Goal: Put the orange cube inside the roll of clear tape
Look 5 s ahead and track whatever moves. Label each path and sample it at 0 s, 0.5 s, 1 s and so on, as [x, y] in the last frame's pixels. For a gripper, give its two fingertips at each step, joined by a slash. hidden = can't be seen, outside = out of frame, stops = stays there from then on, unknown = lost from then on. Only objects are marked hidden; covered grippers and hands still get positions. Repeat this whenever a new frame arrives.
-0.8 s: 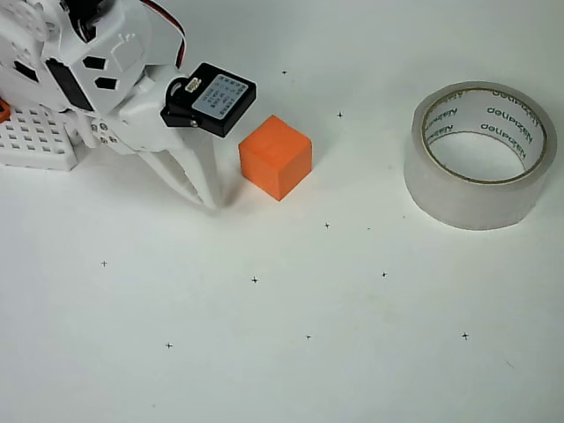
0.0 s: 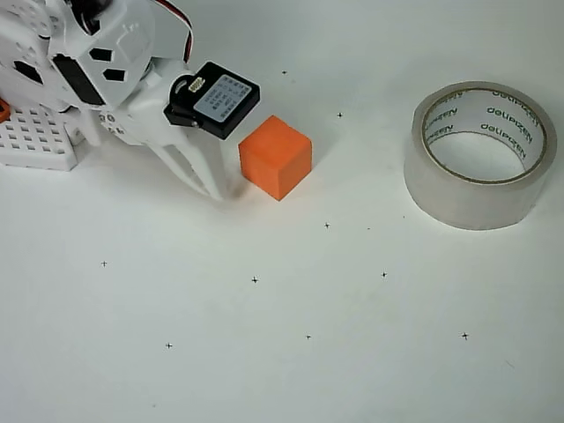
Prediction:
orange cube: [276, 157] [276, 157] [276, 157] [276, 157] [276, 157] [277, 158] [286, 158] [321, 140] [374, 106] [423, 90] [451, 84]
white robot gripper: [217, 197]/[225, 200] [218, 166]/[240, 173] [216, 148]/[270, 160] [217, 135]/[295, 152] [225, 142]/[305, 161] [237, 152]/[311, 169] [253, 154]/[316, 168] [287, 139]/[350, 146] [339, 107]/[406, 107] [388, 96]/[457, 87] [416, 93]/[486, 78]

